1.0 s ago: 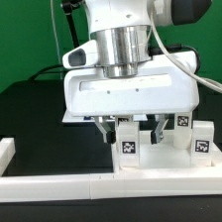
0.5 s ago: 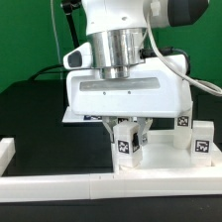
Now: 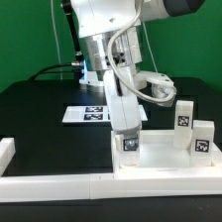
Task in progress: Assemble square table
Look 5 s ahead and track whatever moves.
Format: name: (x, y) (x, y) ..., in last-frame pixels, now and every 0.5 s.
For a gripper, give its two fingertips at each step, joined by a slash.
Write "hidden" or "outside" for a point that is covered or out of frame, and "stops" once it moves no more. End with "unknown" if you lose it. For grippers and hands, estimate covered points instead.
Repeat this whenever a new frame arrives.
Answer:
gripper: (132, 140)/(134, 146) (128, 139)/(135, 149) (115, 139)/(145, 144) (118, 149)/(153, 150) (123, 148)/(135, 151) (132, 145)/(131, 151) (124, 143)/(139, 153) (111, 145)/(146, 149) (118, 142)/(144, 142) (120, 141)/(136, 143) (127, 134)/(129, 143)

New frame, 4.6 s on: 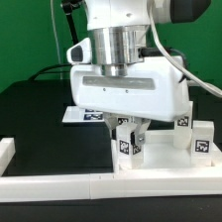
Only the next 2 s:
white table leg: (130, 146) (129, 146) (127, 146) stops
white square tabletop with legs: (166, 153) (166, 148) (165, 147) (162, 153) (162, 153)
gripper: (121, 140)/(134, 144) (127, 134)/(127, 144) (129, 135)/(124, 145) (134, 129)/(124, 149) (150, 89)/(143, 107)

